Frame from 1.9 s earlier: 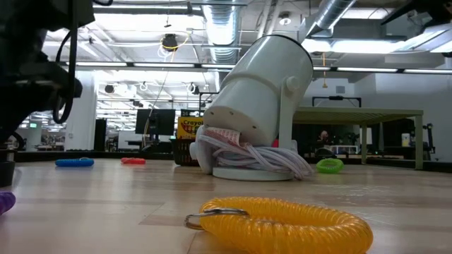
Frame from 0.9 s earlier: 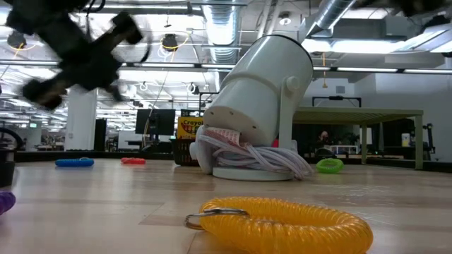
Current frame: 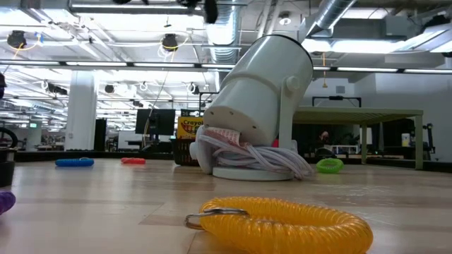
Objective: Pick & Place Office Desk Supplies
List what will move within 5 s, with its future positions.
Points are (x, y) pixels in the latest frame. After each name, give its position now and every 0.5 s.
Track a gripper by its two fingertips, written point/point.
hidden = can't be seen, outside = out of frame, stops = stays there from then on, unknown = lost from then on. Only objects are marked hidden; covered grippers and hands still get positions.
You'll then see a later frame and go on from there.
robot's left gripper: outside outside outside outside outside outside (211, 1)/outside (215, 3)/outside (215, 2)/outside outside (97, 4)/outside
robot's right gripper: outside outside outside outside outside (386, 8)/(386, 8) outside outside outside outside outside

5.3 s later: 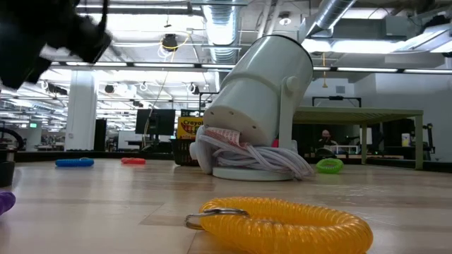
black tape roll: (3, 174) (3, 174) (5, 174) (56, 125) (177, 25) hidden hidden hidden hidden hidden hidden
robot's left gripper: (5, 86)/(11, 73) (15, 143)/(25, 129) outside (45, 155)/(45, 155) (202, 17)/(202, 17) outside outside outside outside outside outside
robot's right gripper: (424, 10)/outside (398, 3)/(428, 25) outside/(434, 23) outside/(430, 23) outside/(341, 1) outside outside outside outside outside outside

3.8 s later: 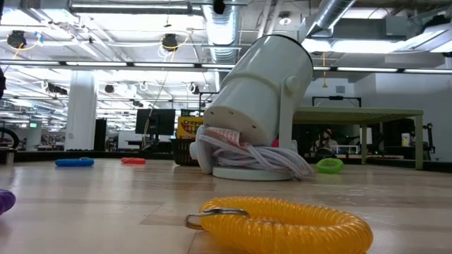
robot's left gripper: outside outside outside outside outside outside (192, 0)/outside (192, 0)/outside (178, 14)/(180, 9) (86, 54)/(82, 46) outside

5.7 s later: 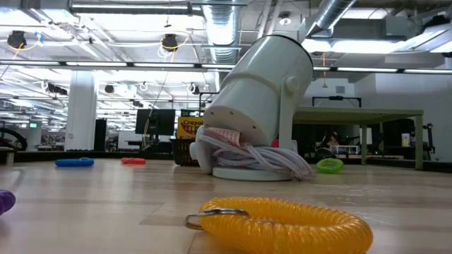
black binder clip: hidden hidden (164, 34) (228, 11) hidden hidden hidden hidden hidden hidden hidden
robot's left gripper: outside outside (47, 45)/(47, 44) outside outside outside outside outside outside outside outside

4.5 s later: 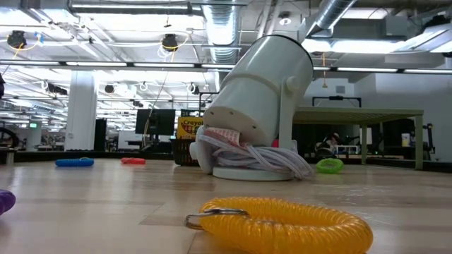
robot's left gripper: outside outside outside (156, 4)/outside outside outside outside outside outside outside outside
robot's right gripper: outside outside outside outside outside/(429, 16) outside/(413, 23) outside/(414, 21) outside/(416, 21) outside/(380, 15) outside outside

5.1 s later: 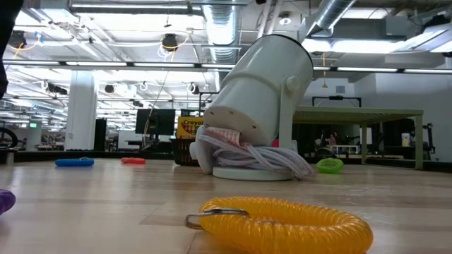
robot's left gripper: outside outside outside outside outside outside outside outside outside outside (141, 0)/outside

